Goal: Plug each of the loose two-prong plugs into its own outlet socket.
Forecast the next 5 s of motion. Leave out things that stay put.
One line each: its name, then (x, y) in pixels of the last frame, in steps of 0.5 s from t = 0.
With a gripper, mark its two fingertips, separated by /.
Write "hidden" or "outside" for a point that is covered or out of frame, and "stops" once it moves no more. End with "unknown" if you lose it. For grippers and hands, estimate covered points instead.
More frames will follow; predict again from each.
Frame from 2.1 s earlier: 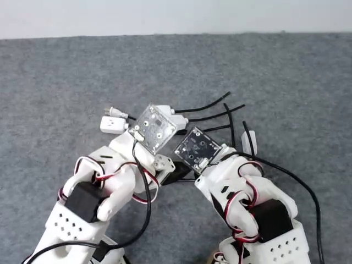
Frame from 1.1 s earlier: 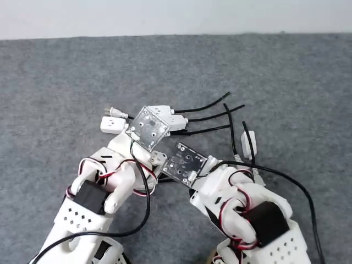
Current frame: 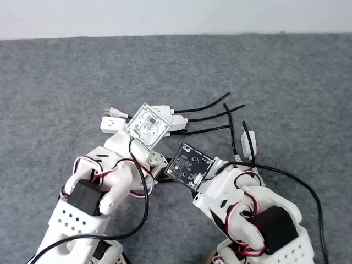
left gripper: (177, 158)/(156, 142) (178, 170)/(151, 148) (186, 177)/(160, 154) (185, 178)/(161, 156) (186, 180)/(165, 157) (187, 178)/(164, 157) (182, 171)/(157, 154) stops
right gripper: (179, 172)/(176, 176) (186, 168)/(183, 172) (186, 168)/(183, 172) (183, 169)/(183, 181) (183, 170)/(190, 191) (185, 170)/(193, 191) (188, 171)/(196, 192) (189, 174)/(198, 194) (190, 180)/(199, 199) (194, 181)/(201, 199) (200, 178)/(205, 197)

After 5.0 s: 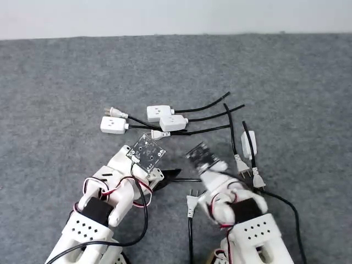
left gripper: (182, 169)/(156, 155) (182, 169)/(156, 155) (182, 169)/(156, 155) (181, 171)/(156, 155) (178, 179)/(157, 161) (173, 190)/(155, 167) (161, 185)/(138, 169) (157, 182)/(132, 168) stops
right gripper: (200, 178)/(205, 197) (222, 172)/(225, 193) (225, 175)/(228, 196) stops

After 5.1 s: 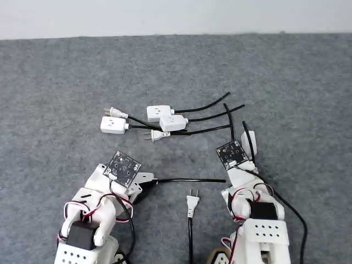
left gripper: (157, 181)/(132, 168) (158, 185)/(134, 170) (159, 194)/(137, 177) (159, 200)/(138, 179) (159, 200)/(138, 179) (159, 200)/(138, 179) (159, 200)/(138, 179) (144, 182)/(118, 168) (131, 165)/(100, 157) (132, 153)/(98, 146) (136, 153)/(102, 144)

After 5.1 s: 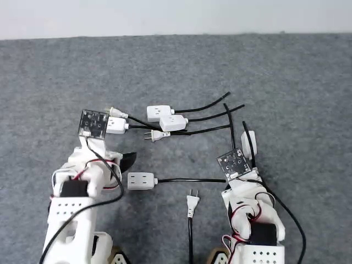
white two-prong plug with black cord: (192, 221) (192, 221) (192, 221) (192, 221) (192, 221) (192, 221) (192, 221) (192, 220) (212, 203) (223, 190) (209, 190)
right gripper: (228, 178)/(228, 195) (237, 171)/(233, 186) (245, 165)/(237, 178) (243, 166)/(232, 178) (224, 179)/(212, 190) (205, 192)/(191, 202) (196, 199)/(185, 206) (195, 200)/(187, 204) (214, 181)/(206, 186) (225, 167)/(217, 172) (207, 167)/(199, 172)

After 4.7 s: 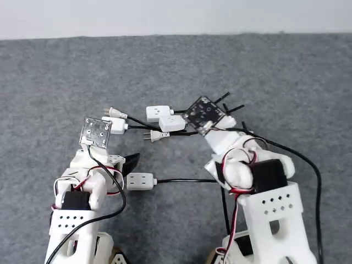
white two-prong plug with black cord: (223, 188) (200, 192) (189, 181) (182, 185) (186, 193) (196, 205) (196, 205) (196, 205) (193, 200) (190, 195) (190, 195)
left gripper: (140, 152)/(103, 146) (140, 153)/(104, 146) (158, 147)/(123, 135) (166, 154)/(136, 138) (166, 158)/(139, 140) (159, 160)/(136, 142) (160, 157)/(135, 139) (164, 163)/(140, 143) (165, 164)/(141, 144) (166, 164)/(142, 145) (164, 161)/(139, 142)
right gripper: (223, 165)/(216, 170) (196, 169)/(189, 174) (184, 159)/(177, 164) (175, 164)/(169, 169) (176, 171)/(170, 177) (181, 182)/(175, 188) (181, 182)/(175, 188) (181, 182)/(175, 188) (181, 180)/(175, 186) stops

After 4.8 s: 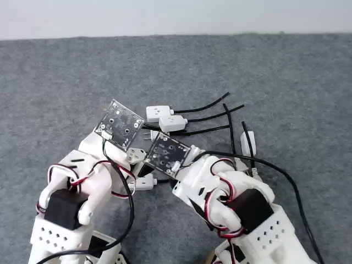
white two-prong plug with black cord: (190, 195) (190, 195) (190, 194) (192, 190) (193, 186) (194, 182) (193, 180) (193, 180) (197, 179) hidden hidden
left gripper: (162, 158)/(137, 140) (167, 166)/(142, 145) (172, 172)/(151, 151) (166, 162)/(142, 146) (161, 153)/(134, 142) (157, 145)/(127, 138) (157, 145)/(127, 138) (157, 145)/(127, 138) (157, 145)/(127, 138) (156, 143)/(125, 137) (154, 142)/(123, 137)
right gripper: (179, 178)/(173, 184) (179, 178)/(173, 184) (181, 177)/(175, 183) (184, 170)/(178, 176) (188, 164)/(180, 169) (191, 160)/(183, 164) (192, 160)/(182, 164) (191, 161)/(180, 166) (192, 162)/(181, 167) (189, 159)/(178, 165) (184, 155)/(175, 161)

